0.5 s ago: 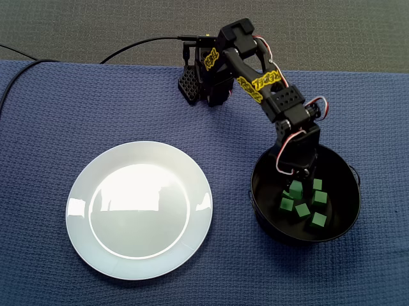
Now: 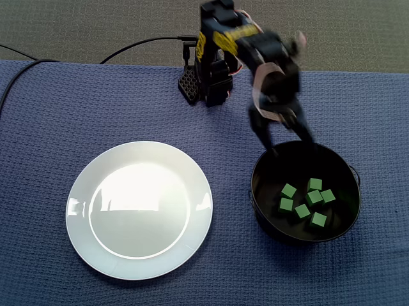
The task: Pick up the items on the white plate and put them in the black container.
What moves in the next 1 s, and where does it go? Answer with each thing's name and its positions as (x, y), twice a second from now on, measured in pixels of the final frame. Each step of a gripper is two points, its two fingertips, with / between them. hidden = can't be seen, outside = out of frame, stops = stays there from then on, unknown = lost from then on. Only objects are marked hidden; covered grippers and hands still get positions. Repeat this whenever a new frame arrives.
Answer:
gripper: (275, 160)/(297, 161) (220, 151)/(220, 151) (203, 134)/(203, 134)

